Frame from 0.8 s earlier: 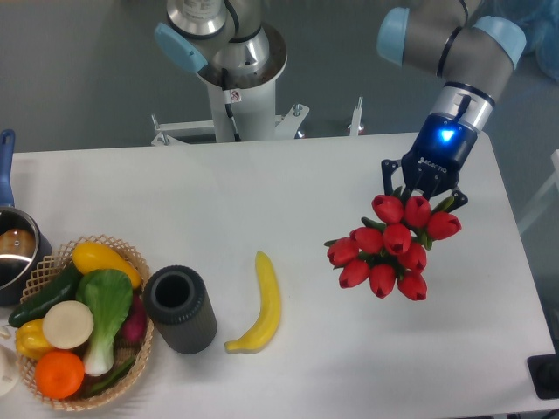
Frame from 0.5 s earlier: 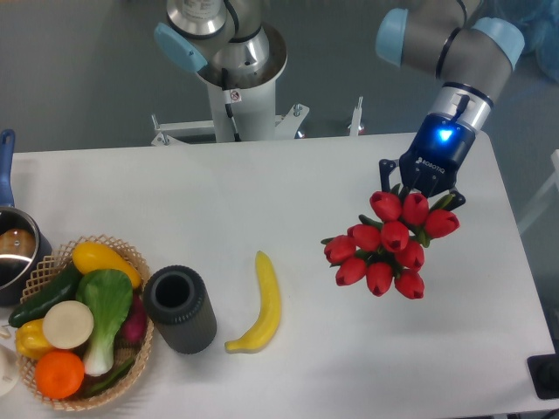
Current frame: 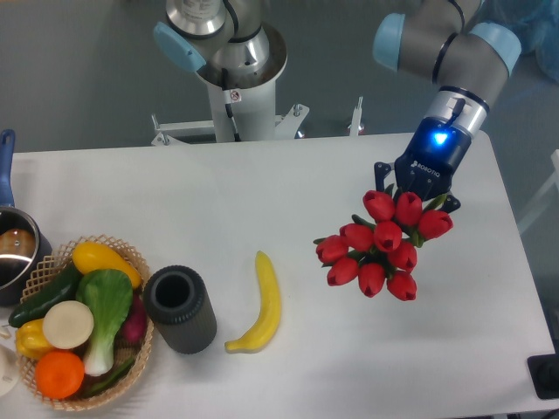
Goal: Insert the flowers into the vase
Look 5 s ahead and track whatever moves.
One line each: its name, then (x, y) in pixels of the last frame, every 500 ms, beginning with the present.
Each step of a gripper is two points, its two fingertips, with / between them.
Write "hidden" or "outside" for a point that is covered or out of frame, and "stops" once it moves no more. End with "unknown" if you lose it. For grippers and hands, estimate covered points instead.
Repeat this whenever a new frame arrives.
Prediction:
red tulip bouquet: (383, 244) (331, 231) (279, 218) (215, 210) (148, 204) (125, 208) (137, 222) (148, 236) (164, 229) (180, 223) (181, 220)
gripper: (393, 244)/(380, 236) (353, 265)/(340, 256) (305, 263)/(292, 252) (211, 258)/(201, 244) (143, 255)/(136, 240) (141, 256)/(134, 241) (151, 266)/(144, 252) (161, 282)/(154, 267) (172, 286)/(161, 265) (176, 285)/(161, 259) (175, 285)/(158, 253)

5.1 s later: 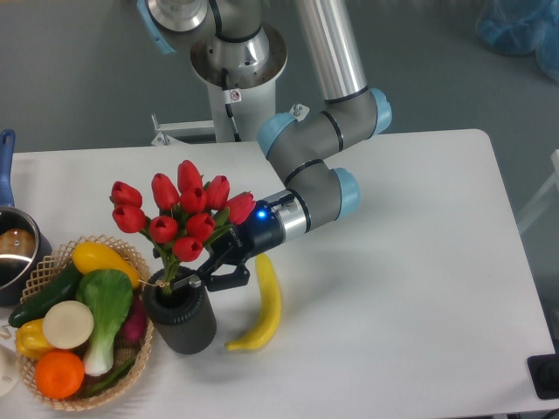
red tulip bouquet: (181, 219) (194, 223) (197, 227) (190, 240) (174, 264) (168, 272) (160, 274) stops
gripper: (174, 285)/(157, 254) (184, 287)/(166, 257) (187, 292)/(168, 260) (186, 303)/(167, 268) (184, 307)/(165, 270) (184, 302)/(163, 264) (191, 302)/(164, 254) (202, 285)/(173, 239) (287, 258)/(247, 223) (445, 208)/(392, 192) (541, 126)/(486, 120)

